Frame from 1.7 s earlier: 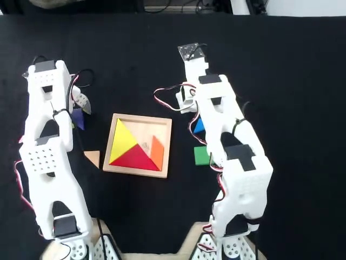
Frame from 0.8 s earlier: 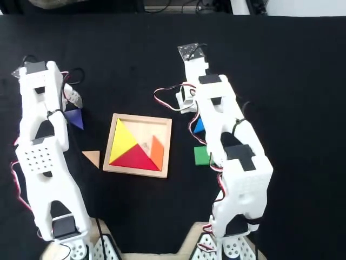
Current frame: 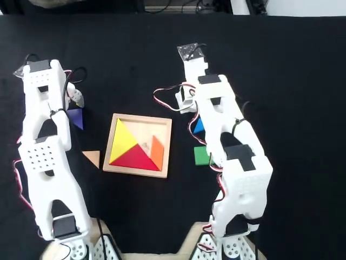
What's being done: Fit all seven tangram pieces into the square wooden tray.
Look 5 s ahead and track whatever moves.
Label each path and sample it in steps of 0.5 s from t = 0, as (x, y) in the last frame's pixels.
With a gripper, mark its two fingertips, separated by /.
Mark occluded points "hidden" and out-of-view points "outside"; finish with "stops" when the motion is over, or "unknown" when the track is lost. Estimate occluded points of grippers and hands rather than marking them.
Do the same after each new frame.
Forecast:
purple triangle: (77, 116) (78, 116) (79, 116) (83, 122) (89, 130) (90, 130) stops
left gripper: (66, 123)/(83, 108) (68, 123)/(85, 107) (69, 124)/(87, 108) (73, 124)/(86, 113) (76, 124)/(87, 118) (76, 125)/(102, 117) (81, 126)/(106, 118) (70, 116)/(101, 103) (71, 123)/(104, 107) (75, 130)/(107, 117) (77, 133)/(108, 123)

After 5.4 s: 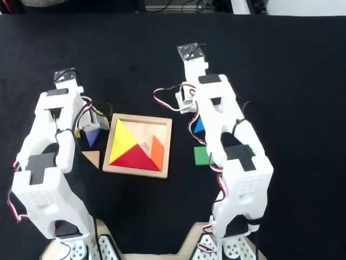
purple triangle: (91, 131) (91, 131) (90, 132) (89, 135) (89, 138) stops
left gripper: (79, 137)/(109, 129) (79, 135)/(109, 128) (79, 135)/(105, 129) (81, 134)/(101, 129) (82, 132)/(97, 129) (77, 124)/(107, 121) (76, 135)/(108, 138) (72, 134)/(104, 139) (72, 133)/(104, 142) stops

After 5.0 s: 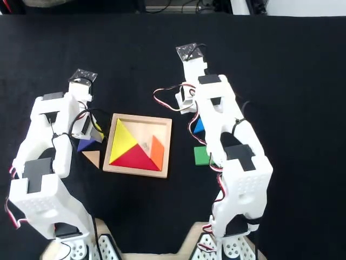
left gripper: (72, 133)/(101, 142) (73, 133)/(101, 141) (73, 134)/(99, 140) (72, 133)/(99, 139) (65, 128)/(95, 134) (64, 134)/(96, 145) (71, 136)/(101, 150) (73, 134)/(102, 149) (73, 132)/(102, 148) (74, 131)/(101, 148) (76, 129)/(100, 148)

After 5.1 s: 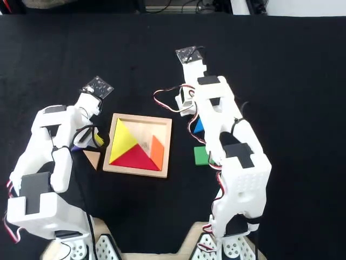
left gripper: (76, 129)/(99, 148) (76, 129)/(98, 148) (78, 129)/(94, 146) (73, 126)/(92, 144) (64, 126)/(89, 148) (62, 134)/(86, 158) (60, 134)/(86, 157) (63, 133)/(89, 154) (64, 133)/(91, 152) (67, 133)/(90, 151) (70, 134)/(90, 150)

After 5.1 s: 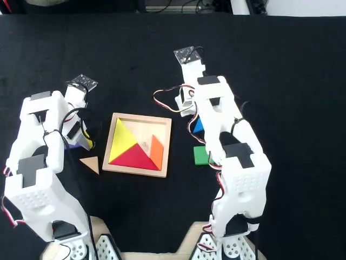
purple triangle: (78, 139) (80, 135) (84, 127) (142, 125) (159, 132) (161, 130) stops
left gripper: (70, 134)/(90, 150) (75, 130)/(90, 145) (79, 120)/(95, 134) (133, 122)/(151, 120) (150, 132)/(168, 126) (152, 132)/(169, 125) (152, 132)/(170, 124) (150, 132)/(171, 122) (146, 129)/(174, 117) (152, 136)/(182, 130) (146, 134)/(176, 130)
right gripper: (201, 113)/(207, 112) (202, 113)/(208, 112) (205, 112)/(210, 110) (241, 101)/(247, 101) (241, 101)/(247, 101) (238, 102)/(244, 103) stops

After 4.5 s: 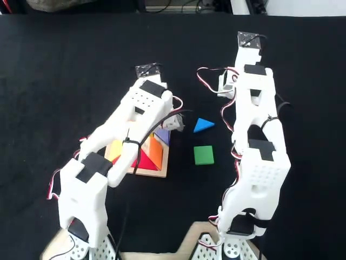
left gripper: (152, 136)/(182, 130) (146, 134)/(176, 130) (141, 133)/(170, 128) (140, 135)/(170, 132) (118, 130)/(127, 129) (125, 132)/(130, 131) (137, 133)/(142, 132) (142, 131)/(147, 130) (142, 131)/(146, 130) (139, 131)/(144, 130) (137, 131)/(142, 131)

